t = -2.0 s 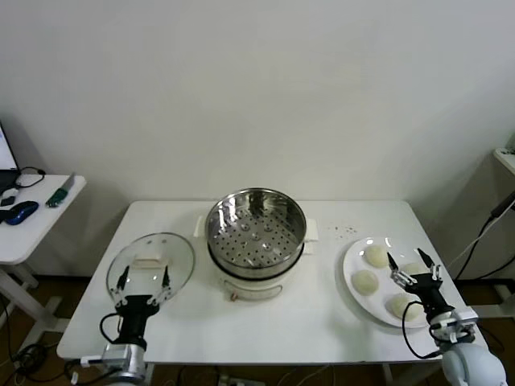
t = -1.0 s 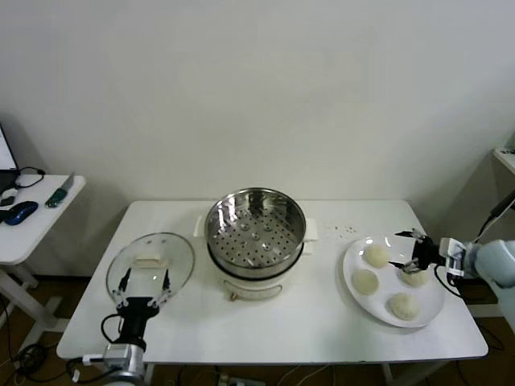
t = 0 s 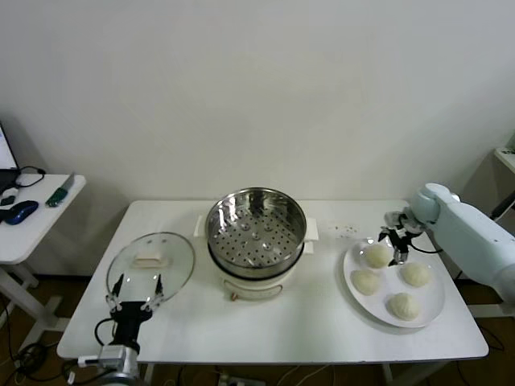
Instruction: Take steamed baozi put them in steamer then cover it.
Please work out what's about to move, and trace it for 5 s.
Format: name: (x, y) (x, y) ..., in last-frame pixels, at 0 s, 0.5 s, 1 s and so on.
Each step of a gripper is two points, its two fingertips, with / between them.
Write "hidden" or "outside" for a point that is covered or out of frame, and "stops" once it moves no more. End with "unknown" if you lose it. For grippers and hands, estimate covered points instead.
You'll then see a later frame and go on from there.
white baozi: (377, 256) (375, 254) (373, 252) (368, 227) (324, 179) (271, 188) (260, 210) (257, 216) stops
robot's left gripper: (122, 273)/(158, 273) (119, 272)/(155, 272) (116, 274)/(153, 273) (115, 275)/(152, 274) (118, 277)/(154, 277) (116, 280)/(153, 280) (116, 279)/(153, 280) (116, 282)/(153, 283) (119, 278)/(156, 280) stops
robot's right gripper: (381, 242)/(390, 267) (375, 244)/(385, 268) (375, 245)/(384, 265) (362, 215)/(376, 234) (311, 173)/(332, 185) (258, 188)/(283, 194) (246, 210)/(271, 212) (245, 213)/(272, 213) (263, 189)/(291, 198) (325, 190)/(340, 215) (367, 237)/(378, 264)

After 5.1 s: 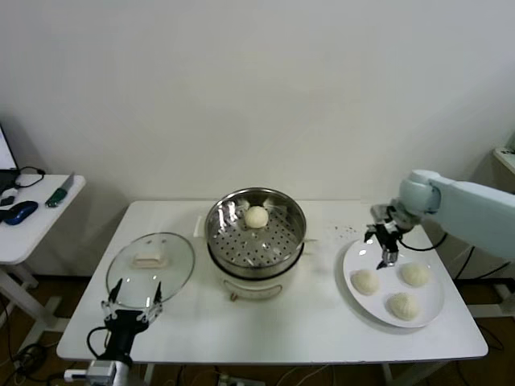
white baozi: (365, 281) (365, 281) (365, 281) (360, 259) (345, 204) (282, 186) (243, 213) (233, 235) stops
robot's left gripper: (121, 278)/(158, 280) (120, 280)/(158, 283) (120, 284)/(157, 286) (122, 284)/(159, 287) (129, 286)/(166, 289) (124, 288)/(163, 290) (121, 288)/(160, 290) (121, 286)/(160, 288) (121, 288)/(159, 289) (122, 291)/(160, 293) (118, 297)/(156, 298)
robot's right gripper: (369, 245)/(380, 272) (368, 265)/(378, 292) (366, 273)/(374, 297) (368, 261)/(374, 284) (343, 194)/(348, 216) (280, 175)/(284, 197) (243, 207)/(247, 229) (236, 223)/(242, 248) (249, 212)/(256, 237) (320, 210)/(330, 236) (385, 258)/(398, 288)

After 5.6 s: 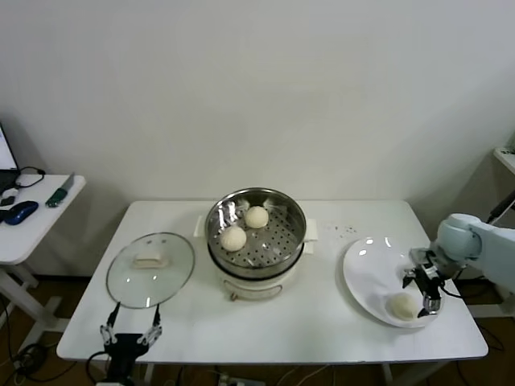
white baozi: (404, 306) (403, 306) (397, 293) (368, 248) (312, 240) (265, 236) (259, 250) (258, 253) stops
robot's right gripper: (407, 289)/(421, 319) (403, 294)/(416, 322) (398, 290)/(411, 314) (359, 228)/(380, 245) (288, 199)/(314, 207) (253, 240)/(280, 241) (247, 254)/(277, 253) (255, 225)/(286, 229) (323, 194)/(345, 216) (390, 234)/(404, 261) (416, 260)/(429, 287)

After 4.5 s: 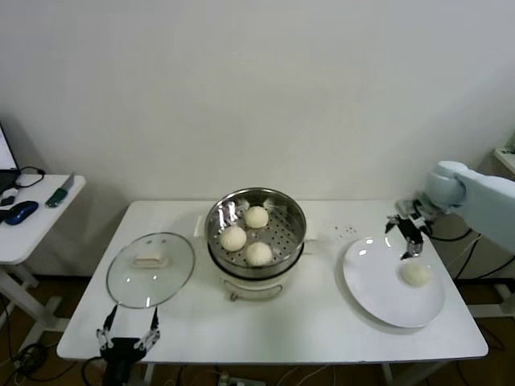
white baozi: (414, 274) (414, 274) (414, 274) (403, 261) (377, 227) (335, 202) (281, 195) (275, 216) (277, 224) (278, 231) (278, 231)
robot's left gripper: (116, 304)/(155, 305) (115, 307)/(154, 308) (118, 307)/(156, 309) (117, 308)/(156, 309) (124, 307)/(162, 309) (135, 305)/(173, 310) (133, 305)/(171, 309) (132, 304)/(169, 309) (131, 305)/(169, 309) (130, 300)/(168, 304) (125, 288)/(163, 292)
robot's right gripper: (390, 234)/(404, 261) (416, 260)/(429, 287) (413, 261)/(424, 287) (412, 264)/(422, 286) (395, 237)/(403, 258) (334, 183)/(339, 205) (279, 185)/(283, 206) (279, 211)/(283, 232) (281, 219)/(286, 244) (284, 202)/(289, 227) (291, 175)/(288, 202)

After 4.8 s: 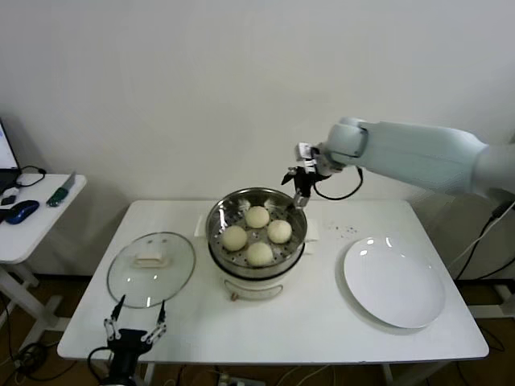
glass lid with cream handle: (150, 270) (150, 270) (150, 270) (150, 270) (150, 270) (151, 270) (152, 268) (151, 266) (149, 267) (134, 261) (128, 240)
robot's left gripper: (124, 295)/(162, 299) (127, 277)/(166, 282) (131, 259)/(165, 272) (150, 254)/(161, 274) (146, 244)/(148, 264) (147, 240)/(148, 260) (145, 234)/(147, 254) (147, 236)/(149, 247) (148, 242)/(148, 244) (131, 233)/(131, 235) (122, 211)/(123, 213)
robot's right gripper: (286, 185)/(288, 212) (313, 167)/(301, 191) (360, 182)/(338, 196) (394, 220)/(368, 227) (402, 246)/(375, 251) (403, 253)/(376, 259) (402, 261)/(375, 267) (396, 267)/(370, 275) (393, 270)/(367, 279) (396, 268)/(369, 277) (396, 264)/(370, 274)

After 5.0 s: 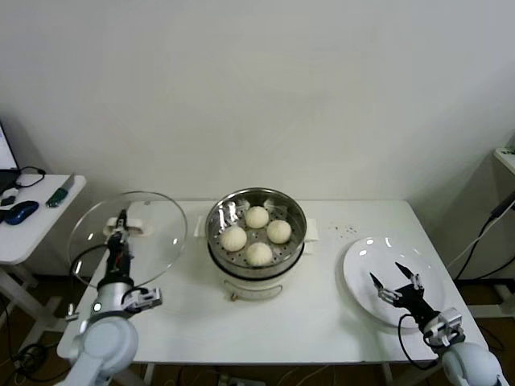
glass lid with cream handle: (128, 240) (174, 224) (219, 219) (245, 222) (255, 227) stops
robot's left gripper: (122, 211)/(123, 213) (166, 192)/(167, 194) (215, 186)/(215, 188) (247, 192)/(248, 195) (254, 197)/(254, 199) (255, 199)/(255, 201) (254, 196)/(255, 202) (245, 193)/(249, 212) (213, 194)/(227, 218) (139, 221)/(171, 237) (114, 251)/(152, 254)
robot's right gripper: (396, 264)/(370, 274) (395, 262)/(369, 271) (400, 263)/(374, 272) (405, 262)/(378, 271) (403, 257)/(377, 266) (403, 257)/(376, 266) (403, 257)/(376, 266) (402, 257)/(375, 266) (403, 252)/(376, 260) (400, 249)/(372, 257) (391, 252)/(363, 260)

